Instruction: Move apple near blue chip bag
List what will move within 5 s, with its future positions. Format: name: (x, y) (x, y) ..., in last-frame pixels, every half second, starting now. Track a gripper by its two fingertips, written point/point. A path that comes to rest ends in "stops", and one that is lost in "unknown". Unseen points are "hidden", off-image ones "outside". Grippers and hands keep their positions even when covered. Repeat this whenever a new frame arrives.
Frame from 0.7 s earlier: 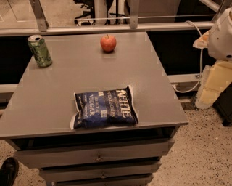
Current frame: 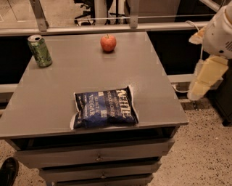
red apple: (108, 43) (108, 43) (108, 43) (108, 43) (108, 43) (108, 43) (108, 43) (111, 42) (113, 40) (120, 40) (137, 49)
robot gripper: (192, 97)/(191, 40) (176, 86)/(180, 35) (160, 76)/(170, 29) (142, 65)/(157, 26) (120, 56)/(140, 28) (108, 50)/(130, 31) (97, 48)/(119, 33) (101, 45)/(117, 33) (104, 43)/(116, 33) (112, 43)/(120, 33) (129, 54)/(137, 40)

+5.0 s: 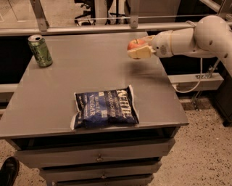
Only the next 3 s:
red apple: (137, 49) (148, 65) (150, 74) (147, 79) (147, 81) (147, 82) (146, 83)
robot gripper: (129, 54)/(137, 40) (141, 71)/(146, 56) (144, 82)/(146, 65) (142, 88)/(141, 69) (144, 94)/(139, 68) (150, 99)/(142, 65) (160, 99)/(153, 58)

